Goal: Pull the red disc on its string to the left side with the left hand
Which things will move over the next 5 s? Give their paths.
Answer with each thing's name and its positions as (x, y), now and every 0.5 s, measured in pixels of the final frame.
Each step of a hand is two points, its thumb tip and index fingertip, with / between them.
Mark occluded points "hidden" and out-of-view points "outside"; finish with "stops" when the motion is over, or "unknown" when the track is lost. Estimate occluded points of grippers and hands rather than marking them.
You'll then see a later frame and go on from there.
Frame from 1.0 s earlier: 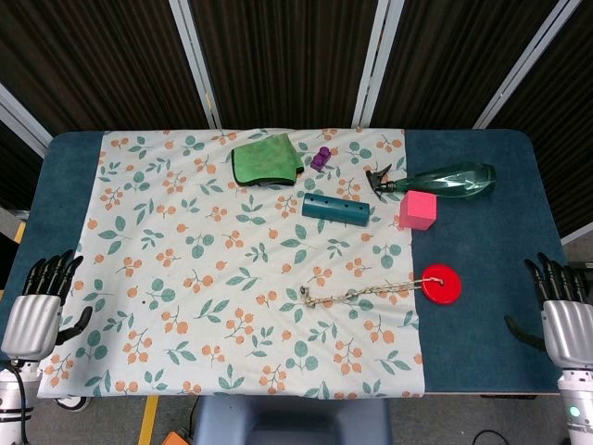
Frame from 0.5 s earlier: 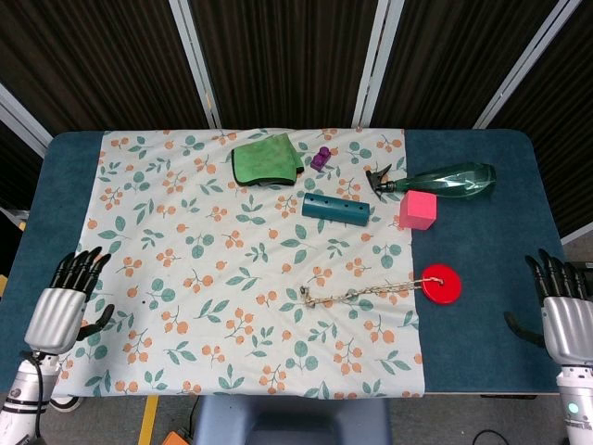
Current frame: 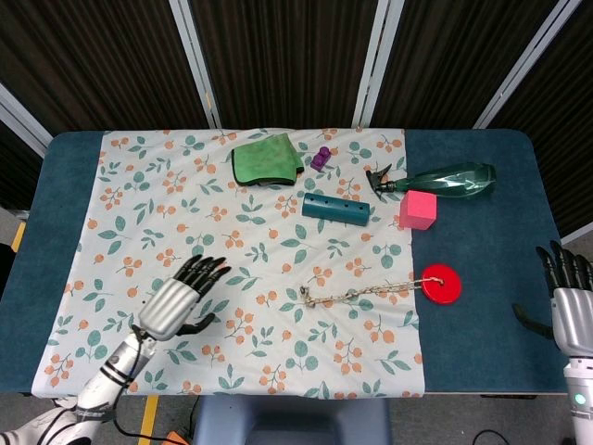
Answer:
red disc: (441, 284) (441, 284) (441, 284) (441, 284) (441, 284) (441, 284) (383, 287) (258, 283) (137, 273) stops
beige braided string: (365, 292) (365, 292) (365, 292) (365, 292) (365, 292) (364, 293) (305, 283) (181, 264) (61, 250) (89, 258) (111, 269)
left robot hand: (213, 315)/(230, 268) (293, 331)/(318, 290) (309, 323)/(335, 284) (313, 321)/(331, 297) (313, 313)/(322, 300) (307, 307)/(312, 299) (242, 284)/(248, 275) (160, 261)/(166, 249) outside (70, 247)/(71, 233) (107, 272)/(103, 218)
right robot hand: (514, 305)/(537, 248) (534, 308)/(563, 252) (544, 308)/(576, 252) (546, 308)/(580, 253) (545, 308)/(578, 253) (543, 306)/(576, 252) (536, 304)/(567, 250) (529, 303)/(558, 248) stops

